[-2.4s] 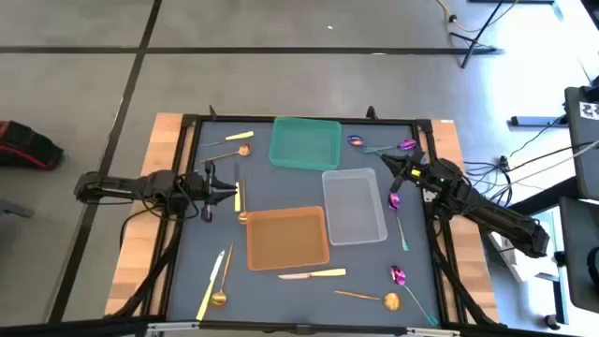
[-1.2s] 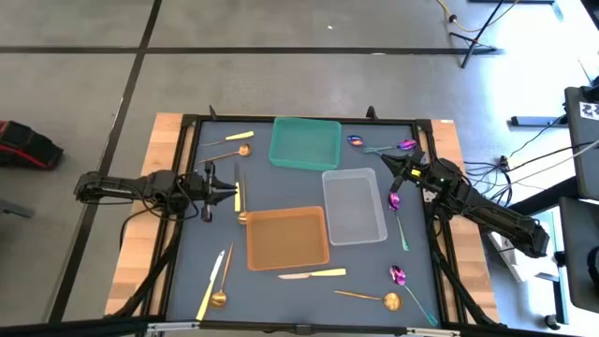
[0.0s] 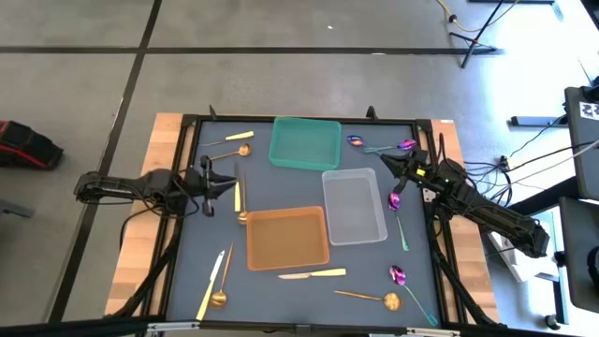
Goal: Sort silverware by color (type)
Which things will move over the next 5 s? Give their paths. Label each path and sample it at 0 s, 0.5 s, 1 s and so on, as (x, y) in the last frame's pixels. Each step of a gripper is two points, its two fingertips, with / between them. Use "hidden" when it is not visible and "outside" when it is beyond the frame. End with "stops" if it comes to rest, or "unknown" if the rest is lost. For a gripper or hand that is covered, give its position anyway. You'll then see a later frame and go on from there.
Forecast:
purple spoon with green handle: (399, 219) (399, 219) (399, 219) (399, 219) (399, 219) (399, 219) (397, 218) (386, 208) (376, 199) (366, 192) (356, 199)
robot's left gripper: (235, 180)/(235, 183) (231, 173)/(231, 176) (232, 170)/(232, 173) (234, 174)/(234, 177) (240, 178)/(240, 181) (239, 177)/(239, 180) (238, 176)/(238, 179) (238, 176)/(238, 179) (239, 181)/(239, 184) (253, 186)/(252, 189) (258, 187)/(258, 191)
robot's right gripper: (381, 157)/(381, 156) (380, 173)/(380, 172) (389, 193)/(390, 193) (395, 211)/(397, 209) (396, 215)/(403, 209) (396, 221)/(401, 217) (399, 220)/(399, 219) (400, 207)/(400, 207) (389, 191)/(389, 191) (361, 185)/(361, 185) (353, 194)/(353, 194)

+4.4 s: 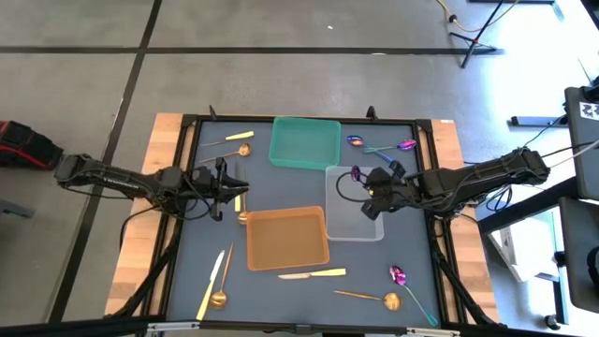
purple spoon with green handle: (368, 191) (358, 198) (353, 204) (353, 205) (357, 202) stops
robot's left gripper: (250, 185)/(249, 189) (258, 188)/(258, 191) (258, 187)/(258, 191) (257, 186)/(257, 189) (263, 183)/(263, 186) stops
robot's right gripper: (364, 185)/(365, 185) (354, 193)/(354, 192) (352, 199)/(352, 199) (353, 203)/(353, 202) (356, 202)/(361, 193) (371, 184)/(377, 174) (379, 158)/(386, 149) (388, 148)/(395, 140) (394, 151)/(399, 143) (387, 150)/(391, 142) (386, 150)/(388, 146)

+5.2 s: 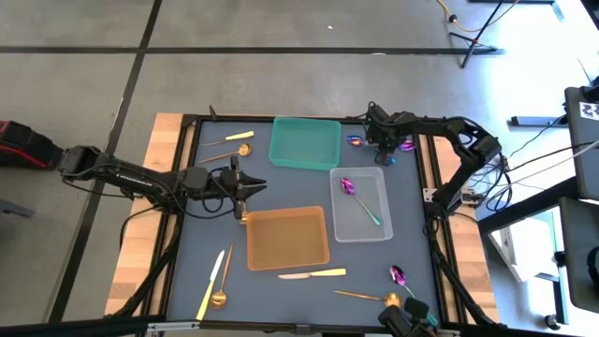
purple spoon with green handle: (391, 147) (391, 142) hidden hidden hidden hidden (368, 198) stops
robot's left gripper: (266, 183)/(267, 186) (266, 183)/(267, 186) (266, 182)/(267, 186) (266, 184)/(267, 187) (267, 184)/(267, 187) (267, 184)/(267, 188) (266, 184)/(267, 187) (266, 184)/(267, 187) (265, 195)/(265, 198) stops
robot's right gripper: (386, 148)/(386, 147) (388, 144)/(388, 144) (382, 135)/(382, 135) (370, 148)/(370, 148) (359, 175)/(359, 175) (359, 188)/(359, 188) (362, 194)/(362, 194) (360, 196)/(362, 191) (360, 218)/(361, 207) (377, 262)/(377, 251) (410, 298)/(414, 289)

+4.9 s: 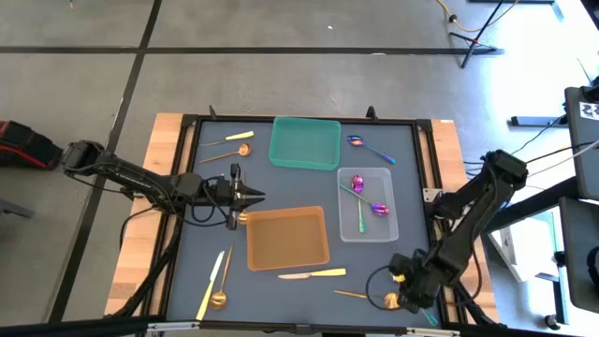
purple spoon with teal handle: (412, 293) (409, 291) (407, 289) (404, 287) (383, 250) (372, 208) (364, 202) (357, 205) (357, 208) stops
robot's left gripper: (265, 195)/(265, 198) (265, 195)/(265, 198) (265, 194)/(265, 198) (265, 194)/(265, 198) (265, 194)/(265, 197) (265, 193)/(265, 197) (265, 193)/(265, 197) (265, 193)/(265, 197) (265, 192)/(265, 195) (269, 188)/(269, 197) (275, 183)/(277, 190)
robot's right gripper: (403, 294)/(406, 284) (410, 295)/(415, 285) (411, 286)/(412, 285) (401, 279)/(402, 279) (376, 241)/(376, 240) (367, 192)/(367, 192) (365, 193)/(366, 193) (363, 194)/(367, 188) (350, 201)/(354, 190) (350, 236)/(351, 223) (351, 252)/(351, 239)

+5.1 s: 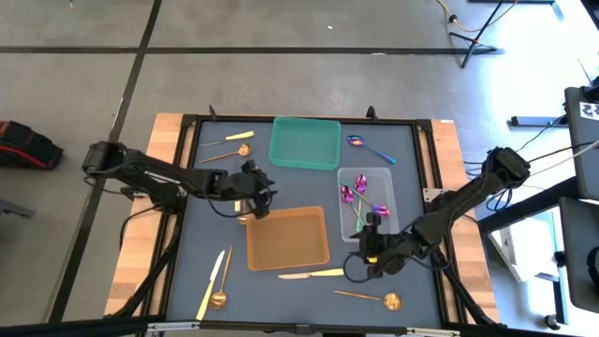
iridescent spoon with blue handle: (370, 149) (370, 149) (370, 149) (370, 149) (370, 149) (370, 149) (370, 149) (369, 149) (368, 149) (360, 180) (365, 198)
robot's left gripper: (276, 185)/(278, 192) (280, 200)/(281, 207) (285, 194)/(286, 202) (286, 178)/(288, 185) (287, 180)/(289, 188) (287, 180)/(288, 188) (287, 180)/(288, 188) (287, 180)/(288, 188) (287, 182)/(289, 190) (288, 197)/(288, 206) (290, 200)/(291, 209)
robot's right gripper: (350, 252)/(350, 239) (364, 218)/(368, 205) (374, 184)/(380, 173) (370, 152)/(376, 141) (363, 143)/(369, 135) (364, 147)/(369, 140) (361, 149)/(364, 145) (366, 136)/(367, 135) (365, 138)/(365, 138) (355, 176)/(356, 175) (361, 196)/(361, 196)

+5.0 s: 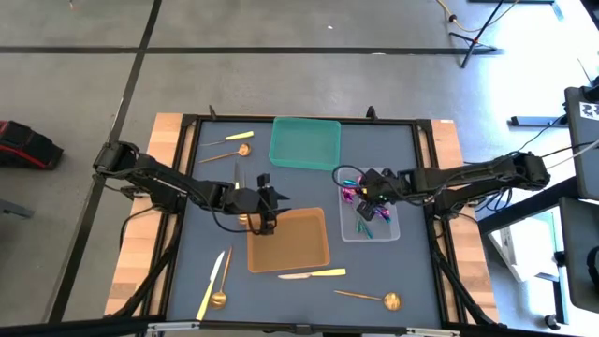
knife with yellow handle: (313, 274) (313, 274) (313, 274) (313, 274) (313, 274) (313, 274) (313, 274) (313, 274) (311, 279) (309, 284) (306, 289)
robot's left gripper: (290, 200)/(291, 209) (291, 200)/(292, 208) (292, 203)/(293, 212) (294, 203)/(294, 211) (294, 202)/(294, 211) (294, 202)/(294, 211) (292, 214)/(292, 223) (285, 235)/(284, 244) (286, 234)/(284, 243) (285, 235)/(284, 244) (280, 241)/(278, 250)
robot's right gripper: (361, 196)/(361, 196) (360, 200)/(364, 193) (347, 231)/(347, 219) (341, 263)/(339, 250) (334, 275)/(331, 262) (333, 276)/(331, 264) (335, 276)/(334, 264) (336, 284)/(336, 270) (332, 276)/(334, 263) (334, 272)/(334, 269) (330, 283)/(330, 279)

